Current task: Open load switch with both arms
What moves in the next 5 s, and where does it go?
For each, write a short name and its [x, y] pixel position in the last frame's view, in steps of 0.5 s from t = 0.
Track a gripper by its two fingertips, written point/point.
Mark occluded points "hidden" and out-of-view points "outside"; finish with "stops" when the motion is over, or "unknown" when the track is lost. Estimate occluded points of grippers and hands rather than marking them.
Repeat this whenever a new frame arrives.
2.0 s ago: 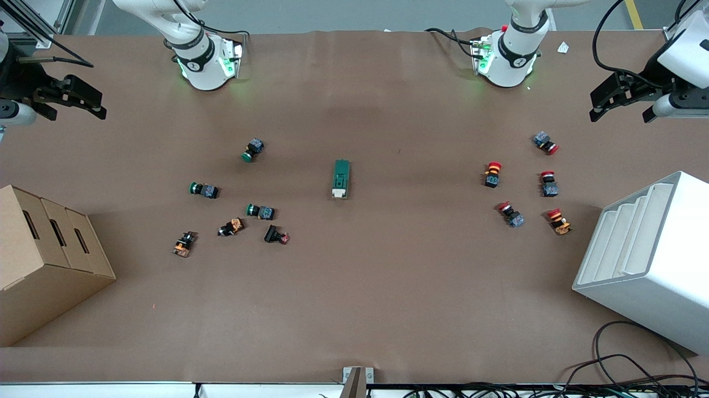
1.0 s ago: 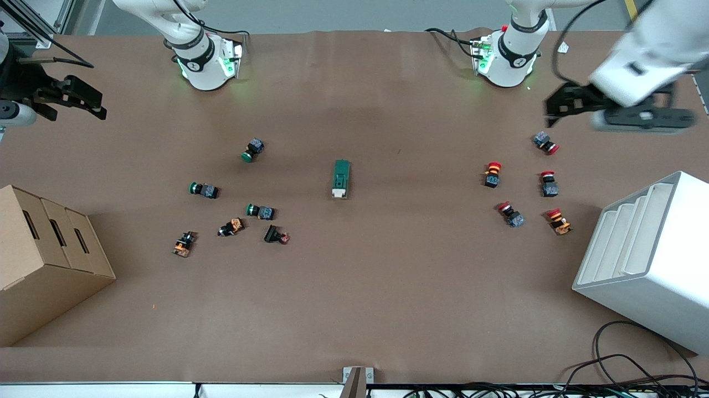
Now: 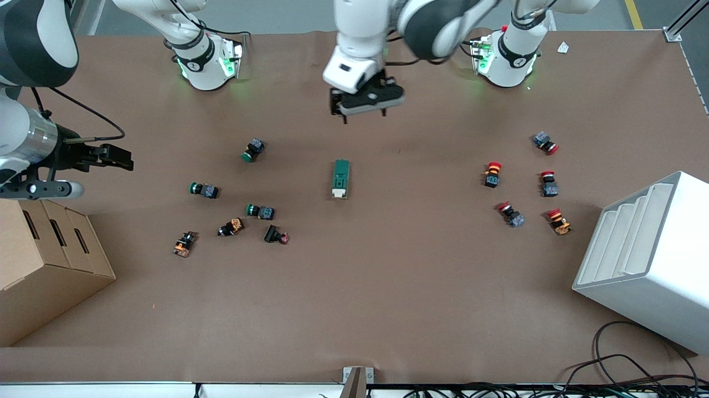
robot's left gripper: [346, 121]/[382, 114] [321, 127]/[349, 119] [321, 141]/[348, 136] [326, 150]/[353, 147] [331, 158]/[357, 157] [332, 166]/[358, 166] stops
robot's right gripper: [90, 167]/[131, 166] [107, 167]/[147, 167] [165, 154]/[199, 171] [246, 162]/[263, 192] [306, 174]/[313, 204] [329, 177]/[334, 205] [333, 172]/[338, 200] [330, 161]/[337, 188] [333, 148]/[341, 175] [334, 138]/[343, 165] [332, 139]/[340, 166]

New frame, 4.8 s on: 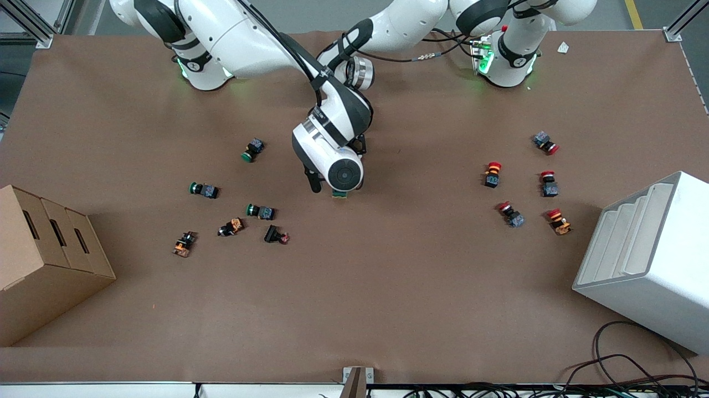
robot's left gripper: [329, 167]/[356, 167] [330, 167]/[356, 167] [329, 167]/[356, 167] [329, 167]/[356, 167] [329, 165]/[355, 163] [320, 162]/[349, 155] [327, 166]/[361, 158] [379, 186]/[420, 179] [436, 187]/[480, 184] [497, 175]/[545, 172] [593, 147]/[642, 152]
robot's right gripper: [333, 138]/[342, 165] [329, 142]/[338, 168] [311, 161]/[323, 188] [263, 170]/[286, 194] [188, 177]/[221, 191] [114, 182]/[153, 190] [84, 180]/[124, 184] [76, 181]/[116, 184] stops

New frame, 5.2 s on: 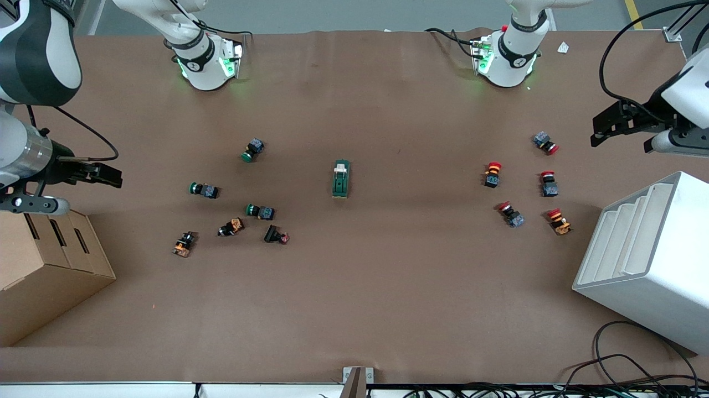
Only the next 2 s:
robot's left gripper: [594, 143]/[644, 148] [593, 129]/[642, 135] [592, 119]/[641, 124] stops
robot's right gripper: [77, 181]/[119, 184] [69, 167]/[112, 170] [57, 152]/[102, 155] [57, 153]/[102, 156] [46, 151]/[92, 154]

